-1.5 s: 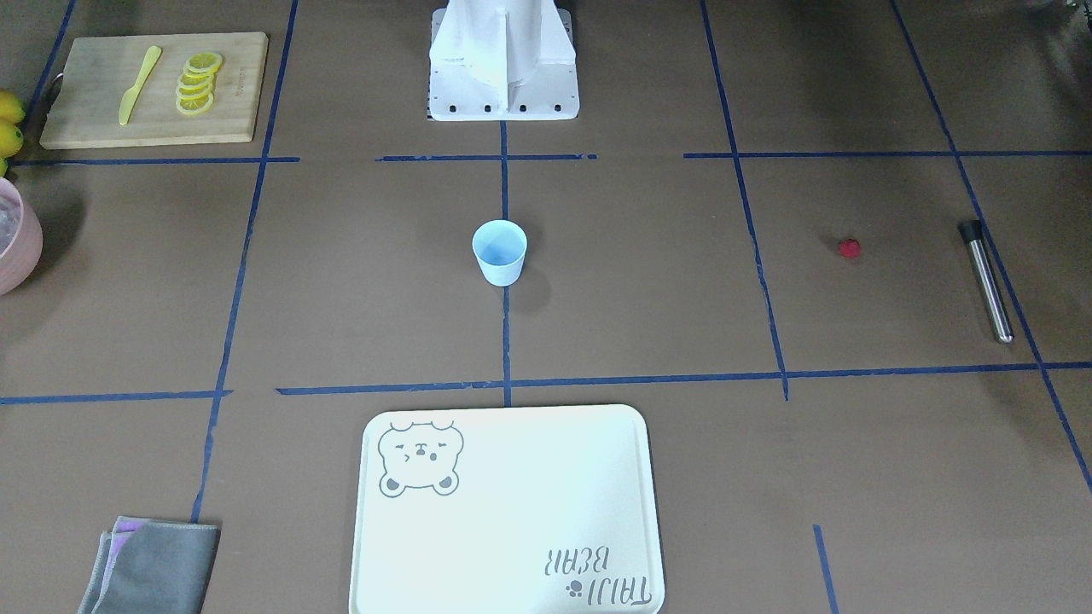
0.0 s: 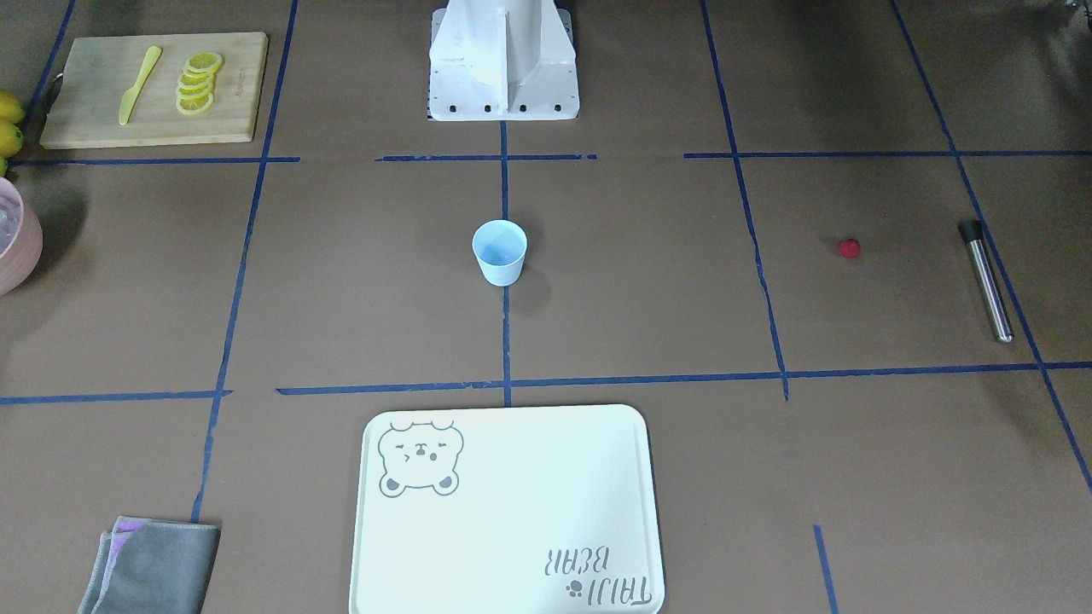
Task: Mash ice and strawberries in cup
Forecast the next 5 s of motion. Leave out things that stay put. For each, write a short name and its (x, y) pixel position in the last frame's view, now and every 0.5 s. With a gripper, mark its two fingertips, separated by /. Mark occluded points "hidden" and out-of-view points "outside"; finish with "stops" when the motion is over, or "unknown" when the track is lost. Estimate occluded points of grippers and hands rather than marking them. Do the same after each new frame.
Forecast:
clear ice cube: hidden hidden hidden hidden (370, 252) (411, 243) (460, 231) (507, 220) hidden hidden hidden
robot's right gripper: outside outside outside (2, 280)/outside (323, 271)/(305, 275) (490, 220)/(474, 222) (515, 222)/(500, 223) (511, 224)/(496, 225) (513, 226)/(483, 228) (520, 224)/(470, 227) (425, 222)/(355, 225)

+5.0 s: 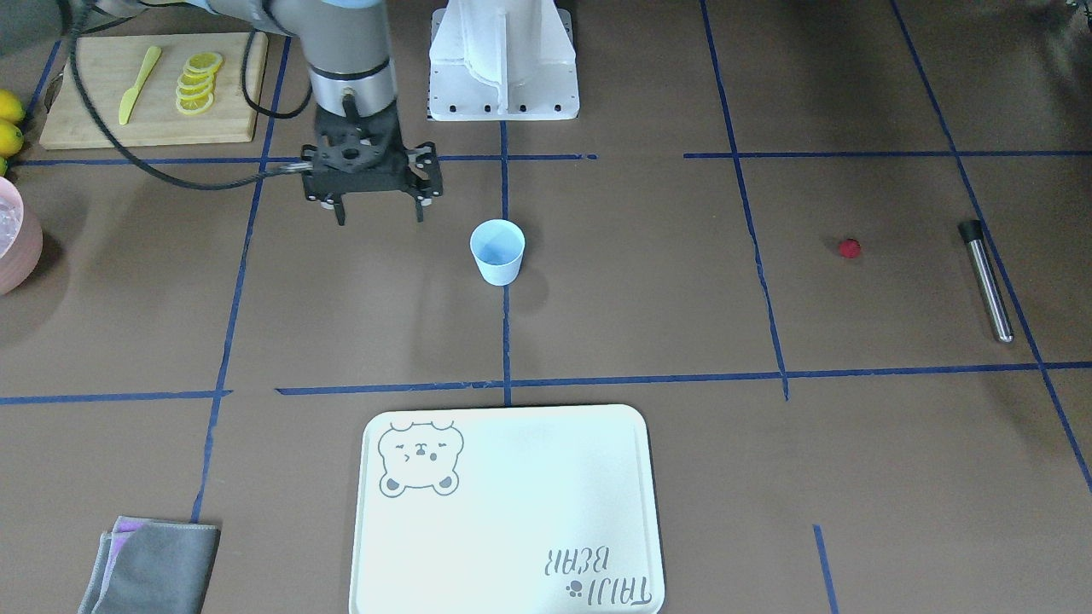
robot's right gripper: (424, 222)/(353, 225) (208, 210)/(121, 220) outside outside outside outside outside outside outside outside outside

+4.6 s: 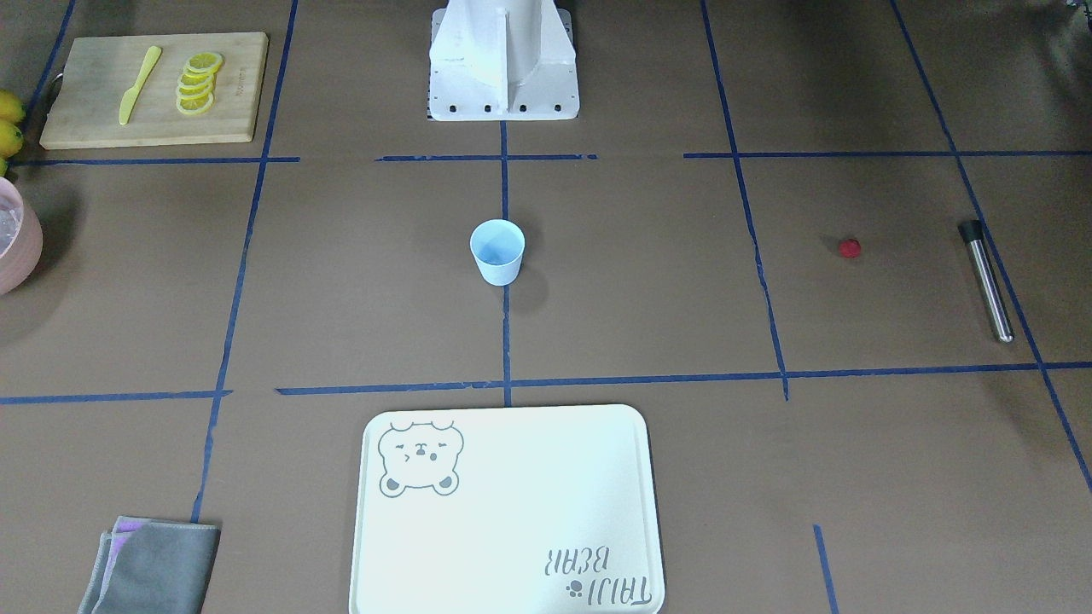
clear ice cube: hidden hidden hidden hidden hidden (456, 246) (484, 230) (499, 232) (498, 248) (497, 263) (497, 263)
robot's right gripper: outside outside outside outside (129, 291)/(111, 295) (421, 257)/(405, 258) (505, 224)/(490, 224) (502, 231)/(488, 231) (505, 238)/(479, 239) (523, 233)/(461, 236) (416, 247)/(344, 253)

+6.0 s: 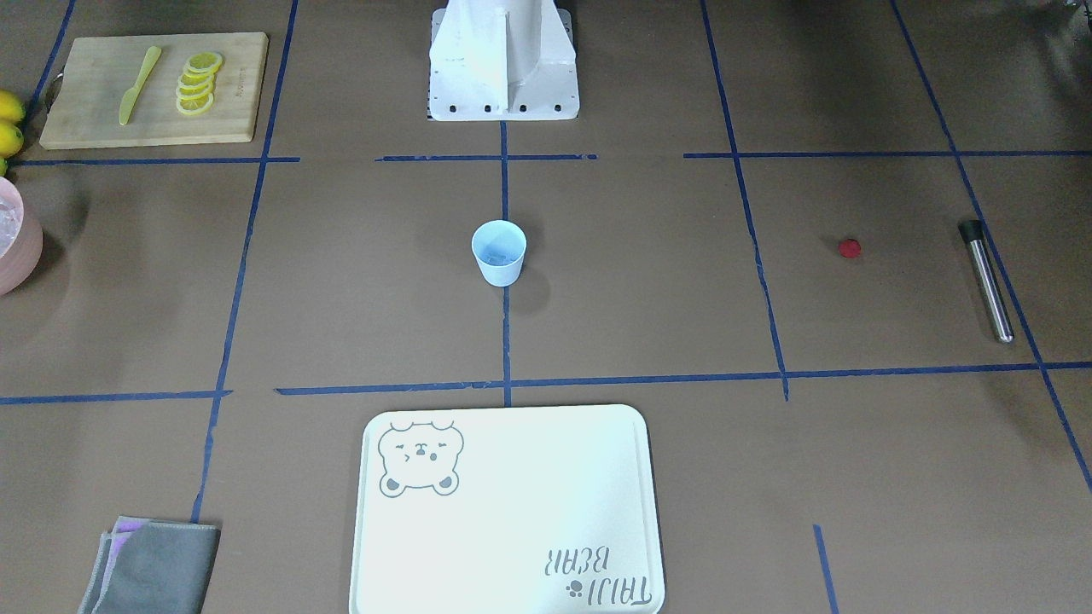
robot's right gripper: outside outside outside outside outside outside outside outside outside outside (246, 252)/(229, 254)

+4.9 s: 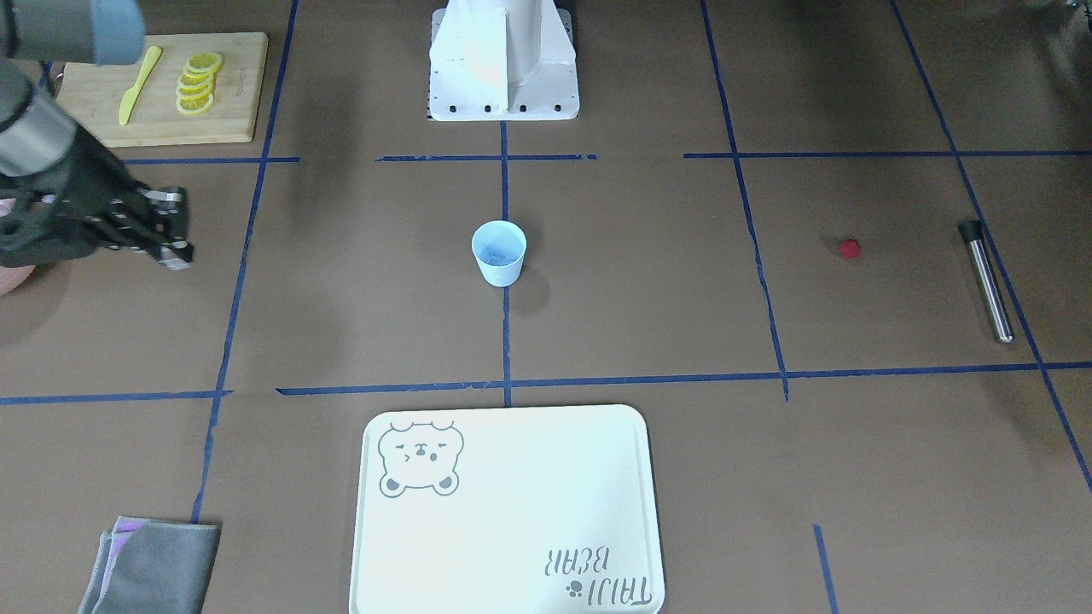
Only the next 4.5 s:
clear ice cube: (174, 256) (357, 225) (453, 228) (500, 243) (505, 258) stops
robot's left gripper: outside outside outside outside outside outside outside/(1052, 206) (986, 218)/(930, 221) (904, 233)/(852, 240) (881, 251)/(831, 258)
robot's right gripper: (167, 261)/(150, 264) (406, 223)/(390, 224) (497, 230)/(482, 231) (504, 236)/(489, 236) (525, 233)/(476, 235) (505, 233)/(436, 236) (294, 271)/(210, 280) (41, 281)/outside outside outside

